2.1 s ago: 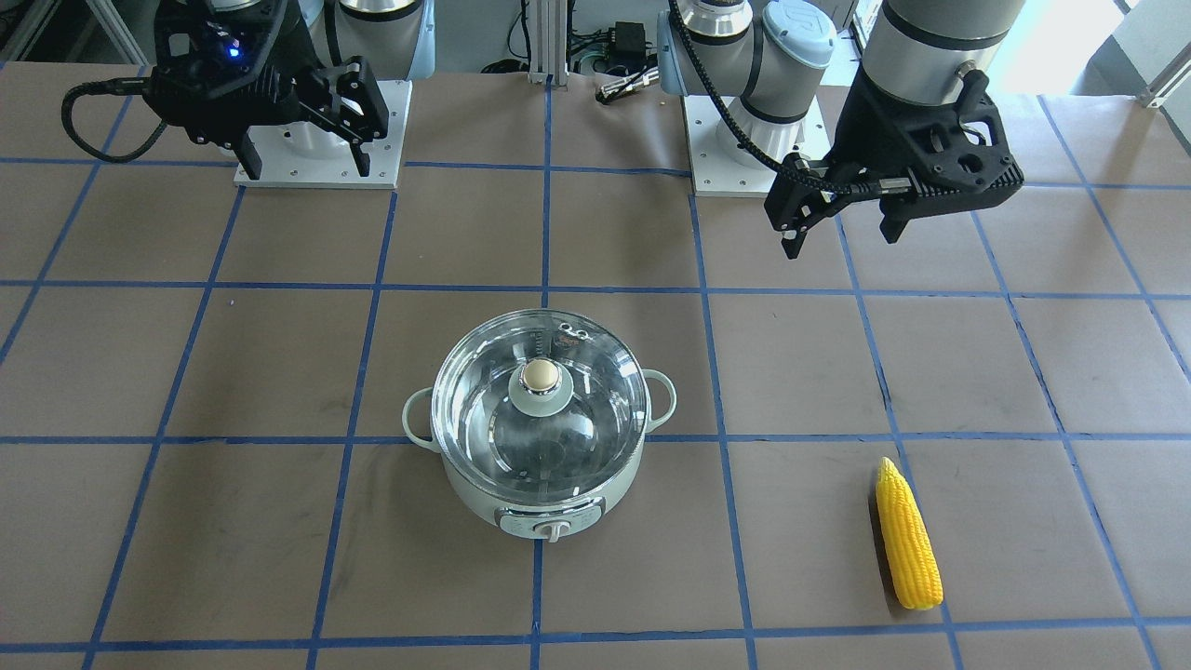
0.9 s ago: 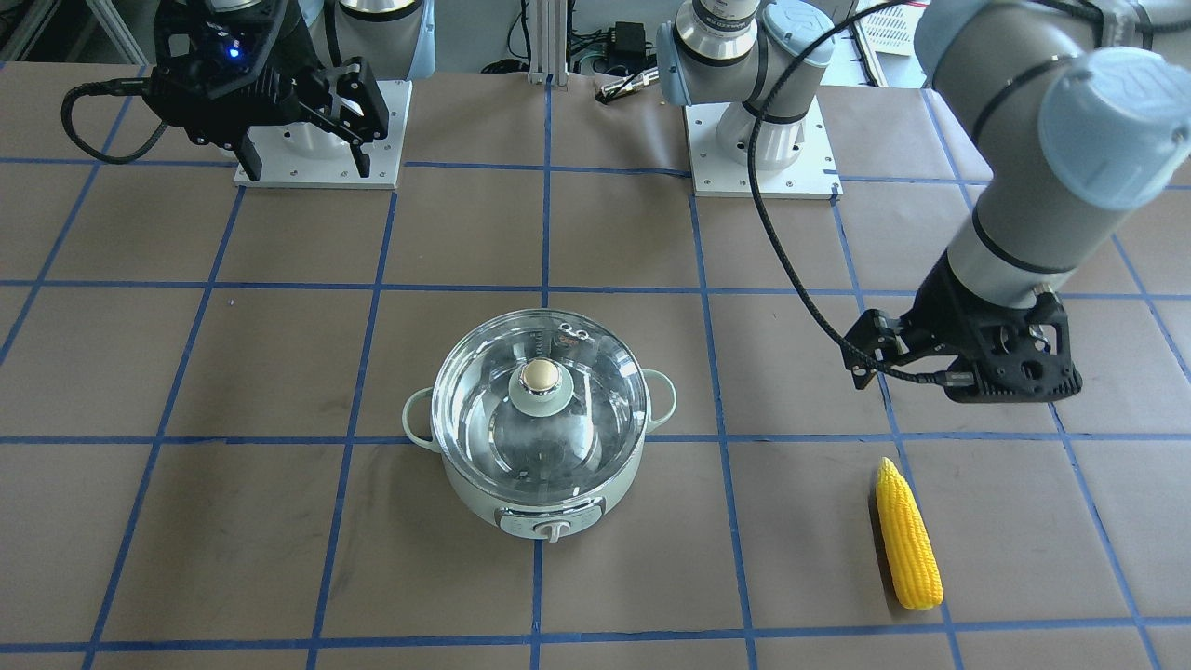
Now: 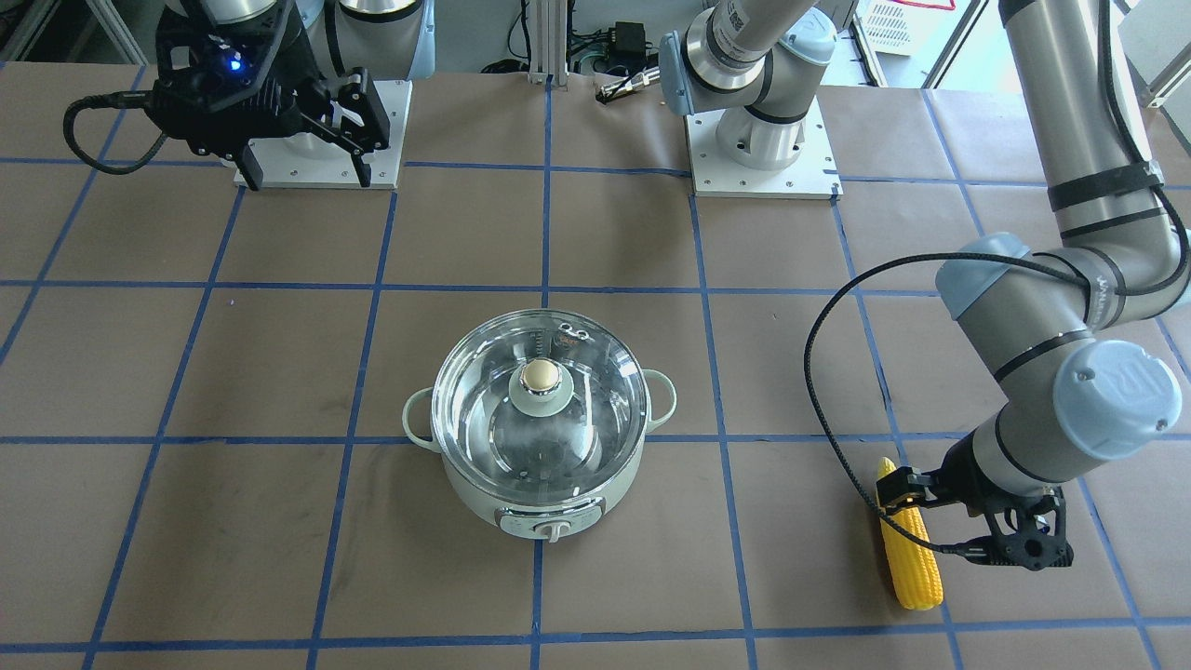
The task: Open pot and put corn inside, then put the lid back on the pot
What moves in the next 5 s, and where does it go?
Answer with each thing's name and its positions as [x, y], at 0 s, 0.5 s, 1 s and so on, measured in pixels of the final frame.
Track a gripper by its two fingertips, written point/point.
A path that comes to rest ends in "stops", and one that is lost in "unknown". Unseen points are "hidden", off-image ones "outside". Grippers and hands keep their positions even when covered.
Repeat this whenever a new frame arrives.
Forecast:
yellow corn cob: [908, 536] [908, 536] [916, 533] [931, 527] [937, 518] [873, 492] [810, 466] [736, 437] [614, 392] [548, 377] [541, 394]
glass pot lid with knob: [540, 400] [540, 400] [540, 400] [540, 400] [533, 396] [464, 357] [396, 318] [331, 280] [279, 244] [251, 225] [251, 225]
robot's left gripper: [965, 509]/[890, 508] [937, 523]/[867, 516] [923, 527]/[864, 520] [915, 527]/[882, 523] [949, 508]/[915, 505] [937, 479]/[908, 478] [842, 452]/[811, 452] [737, 413]/[706, 412] [602, 365]/[572, 361] [559, 366]/[532, 361] [557, 380]/[530, 375]
robot's right gripper: [365, 189]/[264, 189] [455, 297]/[358, 290] [573, 386]/[488, 378] [579, 395]/[500, 388] [572, 397]/[507, 392] [556, 399]/[513, 395] [531, 371]/[485, 367] [332, 241]/[277, 239] [268, 199]/[212, 199] stops

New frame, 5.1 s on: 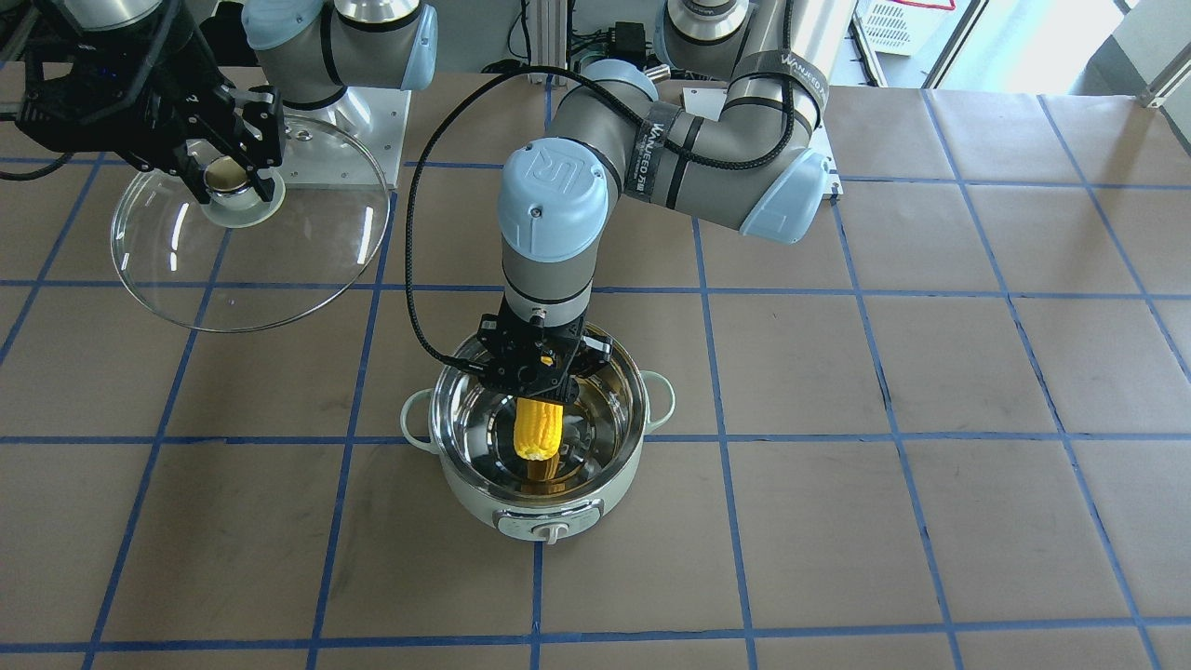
yellow corn cob: [540, 398] [536, 418] [533, 431] stops
glass pot lid with knob: [251, 225] [253, 225] [280, 243] [363, 304] [432, 351] [478, 371] [523, 392] [538, 399] stops
robot's left gripper: [558, 381]/[529, 376] [575, 383]/[515, 372] [596, 371]/[521, 358] [746, 397]/[664, 391] [862, 332]/[773, 330] [885, 313]/[792, 312] [890, 307]/[796, 307] [900, 308]/[805, 309] stops
robot's right gripper: [267, 198]/[212, 198] [269, 197]/[214, 198] [271, 197]/[216, 199] [309, 237]/[254, 239] [494, 350]/[445, 351] [550, 383]/[505, 384] [555, 384]/[512, 385] [558, 383]/[515, 384] [559, 387]/[516, 388] stops

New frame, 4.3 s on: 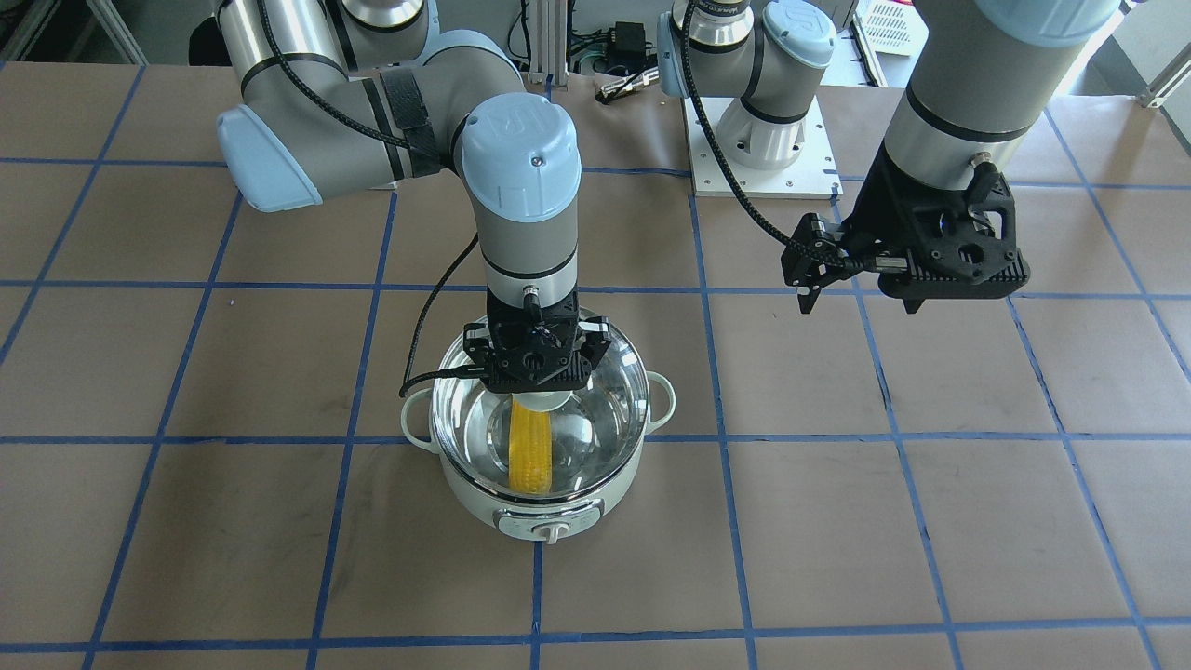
robot's left gripper: [902, 306]/[807, 308] [902, 307]/[806, 308] [902, 308]/[807, 309] [901, 308]/[806, 309] [901, 310]/[806, 311] [899, 312]/[805, 313] [877, 309]/[784, 306] [867, 295]/[774, 290] stops
robot's right gripper: [560, 390]/[517, 392] [561, 394]/[518, 395] [561, 397]/[518, 399] [560, 398]/[517, 400] [559, 400]/[516, 402] [557, 400]/[515, 401] [565, 397]/[504, 399] [529, 335]/[438, 336] [375, 211]/[273, 207] [358, 198]/[256, 193] [358, 197]/[256, 192]

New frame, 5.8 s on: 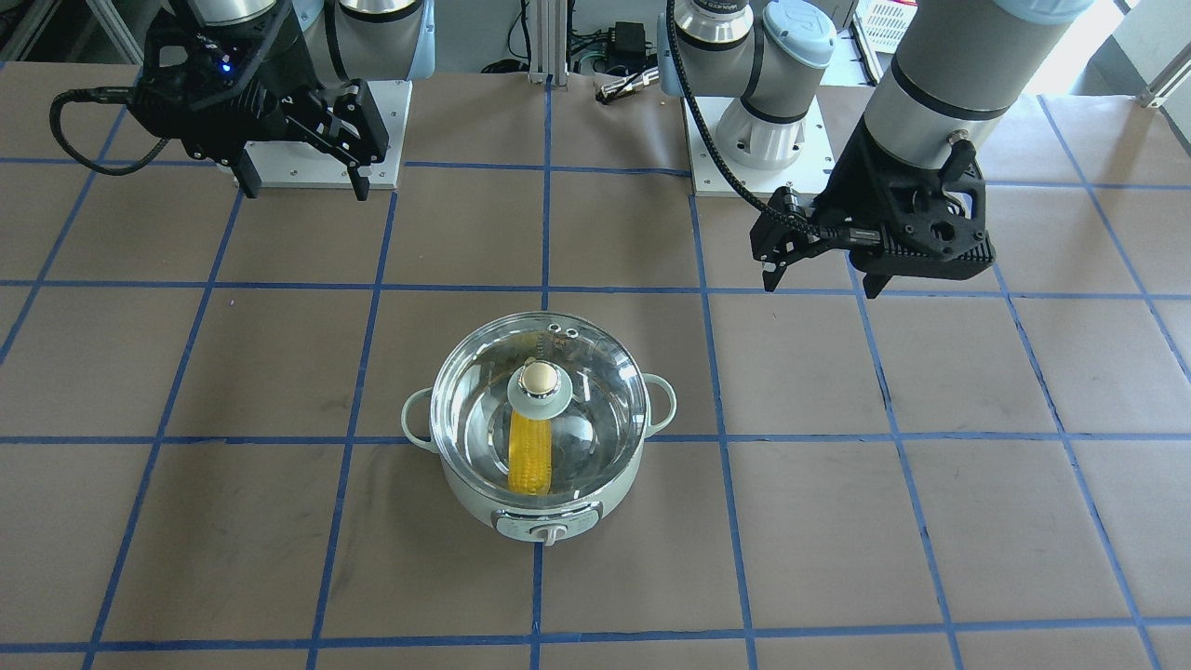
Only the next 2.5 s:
robot's left gripper: [862, 291]/[770, 286] [857, 269]/[766, 262] stops

